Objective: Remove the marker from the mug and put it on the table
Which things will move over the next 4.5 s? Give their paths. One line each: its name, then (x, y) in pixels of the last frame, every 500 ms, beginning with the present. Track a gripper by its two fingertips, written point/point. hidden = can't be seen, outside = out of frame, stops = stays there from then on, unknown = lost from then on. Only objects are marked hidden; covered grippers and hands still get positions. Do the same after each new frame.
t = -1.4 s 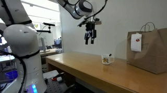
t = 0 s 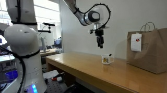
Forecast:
marker with black cap: (108, 58) (108, 58) (108, 58) (107, 58) (106, 56) (105, 54) (101, 51) (94, 52) (90, 56) (92, 59)
gripper: (102, 48)/(99, 47) (106, 53)/(104, 51) (108, 56)/(107, 54) (109, 57)/(108, 56) (108, 58)/(108, 57) (107, 54)/(107, 54) (105, 47)/(105, 47) (96, 50)/(95, 50) (91, 56)/(90, 55) (94, 56)/(92, 55)

